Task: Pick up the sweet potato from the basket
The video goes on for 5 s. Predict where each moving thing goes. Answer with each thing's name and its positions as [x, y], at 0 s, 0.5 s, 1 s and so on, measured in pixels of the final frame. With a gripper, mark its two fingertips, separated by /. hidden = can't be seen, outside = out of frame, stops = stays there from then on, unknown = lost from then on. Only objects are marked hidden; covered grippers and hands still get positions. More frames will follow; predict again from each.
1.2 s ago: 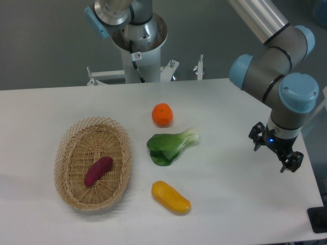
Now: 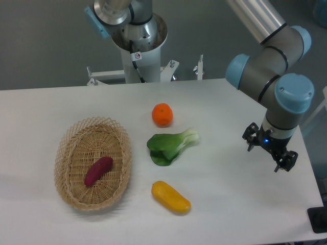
purple sweet potato: [99, 170] [99, 170] [99, 170] [99, 170] [99, 170] [99, 170] [99, 170] [99, 170] [98, 170] [98, 170] [113, 171]
gripper: [276, 169]/[251, 150] [260, 176]/[234, 158] [212, 184]/[188, 164] [159, 183]/[138, 163] [132, 178]/[112, 160] [117, 174]/[97, 157] [108, 173]/[88, 157] [107, 177]/[87, 161] [103, 177]/[87, 165] [95, 172]/[91, 170] [105, 172]/[101, 170]

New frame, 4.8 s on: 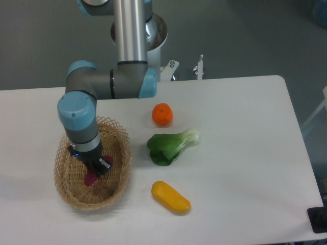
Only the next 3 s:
purple sweet potato: [98, 170] [131, 172] [164, 175] [199, 168] [228, 163] [249, 162] [268, 162]
gripper: [96, 172]/[92, 170] [130, 176]/[125, 174] [166, 177]/[161, 175] [204, 169]/[199, 166] [230, 164]/[225, 161] [259, 158]/[254, 155] [273, 164]/[268, 160]

